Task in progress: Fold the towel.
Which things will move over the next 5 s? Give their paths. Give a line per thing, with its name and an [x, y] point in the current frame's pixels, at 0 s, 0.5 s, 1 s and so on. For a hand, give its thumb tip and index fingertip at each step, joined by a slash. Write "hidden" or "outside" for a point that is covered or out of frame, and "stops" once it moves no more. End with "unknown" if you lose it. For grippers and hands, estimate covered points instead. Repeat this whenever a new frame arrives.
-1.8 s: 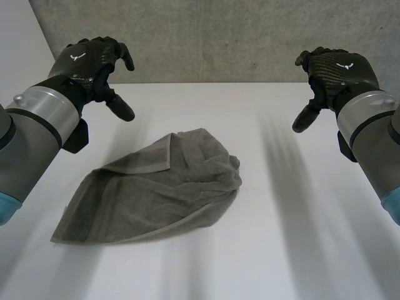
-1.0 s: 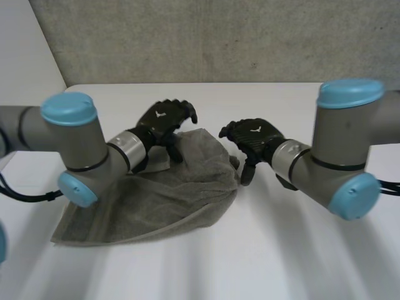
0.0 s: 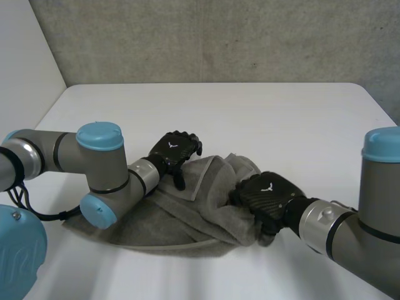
gray towel: [179, 208] [179, 208] [179, 208] [178, 206] [177, 204] [176, 202] [170, 206] [163, 200] [162, 65] [172, 128] [187, 143]
left robot hand: [181, 188]/[199, 154] [184, 206]/[204, 168] [186, 200]/[202, 164] [183, 185]/[195, 158] [180, 170]/[188, 151] [176, 154]/[181, 145] [121, 164]/[126, 154] [89, 148]/[94, 137] [33, 29]/[37, 26] [74, 115]/[78, 107] [73, 136]/[77, 126]
right robot hand: [264, 242]/[233, 199] [285, 223]/[253, 166] [287, 231]/[256, 174] [286, 233]/[255, 178] [285, 236]/[254, 181] [284, 238]/[252, 184] [266, 191]/[237, 143] [243, 159]/[227, 140] [265, 47]/[258, 35] [254, 150]/[242, 138] [294, 140]/[284, 128]

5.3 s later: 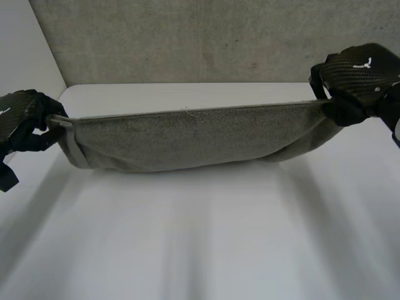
gray towel: [197, 136] [194, 100] [151, 67] [195, 146] [226, 136] [223, 155] [219, 175] [219, 179] [220, 179] [217, 179] [215, 174]
left robot hand: [62, 131]/[66, 119] [51, 60]/[54, 47] [44, 25]/[46, 11] [71, 125]/[74, 114] [75, 121]/[78, 109] [102, 147]/[107, 124] [130, 174]/[135, 139] [155, 193]/[159, 163] [164, 201]/[165, 177] [130, 195]/[133, 179] [107, 163]/[111, 150]
right robot hand: [326, 109]/[320, 97] [309, 55]/[300, 39] [272, 45]/[261, 34] [316, 137]/[308, 126] [361, 107]/[356, 96] [334, 128]/[327, 117] [307, 150]/[298, 139] [291, 161]/[282, 150] [283, 170]/[273, 157] [282, 172]/[271, 160] [299, 146]/[289, 134]

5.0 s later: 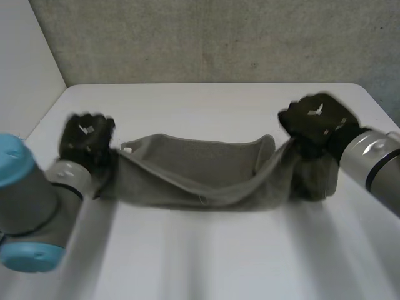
gray towel: [215, 174] [201, 116] [186, 87] [177, 84] [188, 141] [189, 155] [192, 165] [194, 169] stops
left robot hand: [107, 163]/[111, 150] [55, 71]/[59, 57] [52, 46]/[57, 33] [60, 57]/[65, 44] [62, 124]/[67, 113] [70, 107]/[73, 99] [97, 119]/[100, 103] [97, 125]/[101, 96] [93, 128]/[96, 98] [107, 146]/[108, 116] [118, 160]/[118, 129]
right robot hand: [299, 146]/[289, 134] [320, 76]/[314, 63] [298, 56]/[290, 41] [276, 69]/[264, 54] [290, 147]/[277, 133] [297, 143]/[286, 131] [292, 156]/[275, 132] [296, 171]/[269, 127] [299, 184]/[277, 137] [307, 199]/[292, 156] [311, 212]/[302, 172]

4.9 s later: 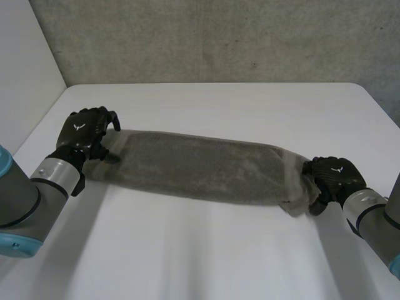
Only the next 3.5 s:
gray towel: [196, 169] [196, 169] [196, 169] [196, 169] [196, 168] [256, 175] [215, 179] [205, 182]
left robot hand: [118, 160]/[118, 129] [118, 160]/[118, 129] [118, 160]/[118, 130] [119, 161]/[119, 131] [120, 163]/[120, 131] [121, 164]/[121, 131] [121, 165]/[122, 127] [138, 170]/[142, 129]
right robot hand: [313, 212]/[304, 171] [303, 212]/[296, 174] [293, 219]/[286, 179] [287, 224]/[280, 181] [291, 197]/[289, 179] [377, 166]/[363, 149] [200, 173]/[188, 156] [208, 175]/[185, 136]

